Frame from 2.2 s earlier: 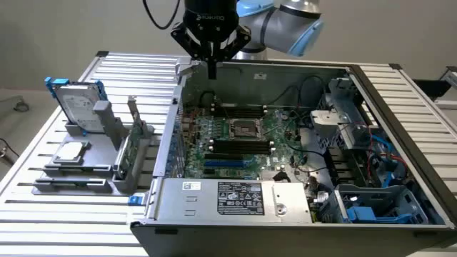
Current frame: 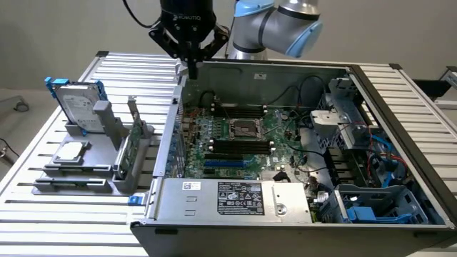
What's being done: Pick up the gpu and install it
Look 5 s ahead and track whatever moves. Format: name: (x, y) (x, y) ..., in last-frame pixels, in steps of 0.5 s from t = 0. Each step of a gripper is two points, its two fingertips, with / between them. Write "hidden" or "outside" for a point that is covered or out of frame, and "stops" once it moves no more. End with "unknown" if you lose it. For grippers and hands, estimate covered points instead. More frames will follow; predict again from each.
gripper: (194, 76)/(193, 76) (182, 77)/(181, 77) (170, 79)/(170, 79) (158, 81)/(158, 81) (147, 84)/(147, 84) (136, 86)/(135, 86) (125, 88)/(124, 88) (119, 89)/(119, 89) stops

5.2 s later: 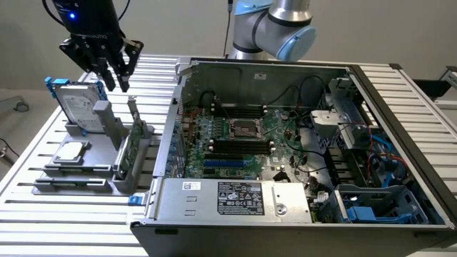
gripper: (124, 89)/(114, 89) (127, 89)/(110, 88) (127, 89)/(110, 88) (127, 89)/(110, 88) (126, 90)/(110, 89) (124, 100)/(107, 99) (122, 109)/(106, 107) (122, 114)/(105, 113) (123, 118)/(106, 117) (124, 121)/(107, 121) (126, 124)/(109, 124)

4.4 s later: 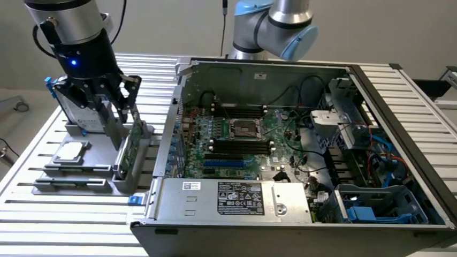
gripper: (124, 120)/(107, 120) (125, 123)/(108, 123) (127, 126)/(110, 127) (128, 129)/(111, 130) (129, 132)/(113, 133) (130, 135)/(114, 136) (131, 138)/(115, 138) (132, 141)/(116, 141) stops

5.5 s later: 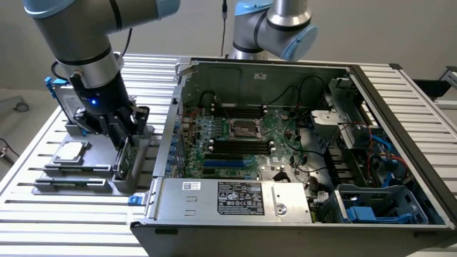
green graphics card: (130, 146) (130, 146) (130, 146) (130, 146) (129, 146) (129, 146) (129, 146) (129, 145) (127, 140) (125, 135) (122, 129)
gripper: (133, 143)/(118, 143) (134, 143)/(118, 143) (134, 143)/(119, 143) (132, 143)/(121, 143) (131, 143)/(122, 143) (130, 143)/(123, 143) (130, 143)/(123, 143) (130, 142)/(122, 142) (129, 137)/(121, 138) (127, 132)/(119, 132) (125, 125)/(116, 125)

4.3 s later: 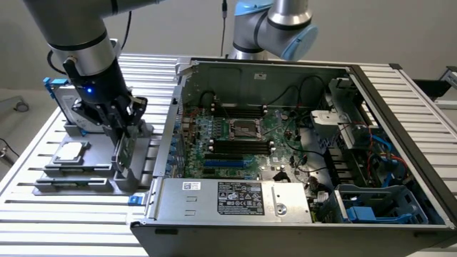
green graphics card: (126, 138) (123, 131) (121, 125) (118, 119) (118, 112) (124, 106) (131, 99) (137, 93) (148, 92) (160, 92) (172, 92)
gripper: (128, 134)/(120, 134) (126, 128)/(117, 128) (123, 120)/(114, 120) (119, 112)/(111, 112) (118, 104)/(109, 104) (121, 96)/(112, 96) (130, 87)/(120, 87) (140, 77)/(130, 77) (152, 71)/(141, 71) (164, 73)/(153, 72) (177, 74)/(166, 73)

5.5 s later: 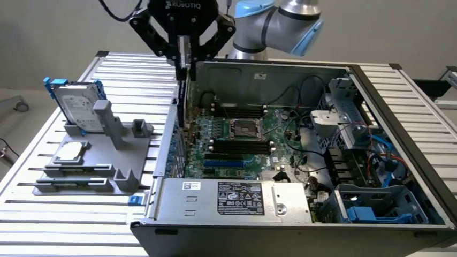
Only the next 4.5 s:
green graphics card: (184, 92) (200, 97) (216, 102) (230, 107) (242, 111) (252, 115) (258, 118) stops
gripper: (191, 77)/(180, 76) (205, 82)/(195, 81) (219, 87)/(209, 86) (233, 91)/(223, 91) (246, 96)/(236, 95) (256, 100)/(247, 100) (260, 103)/(251, 103) stops

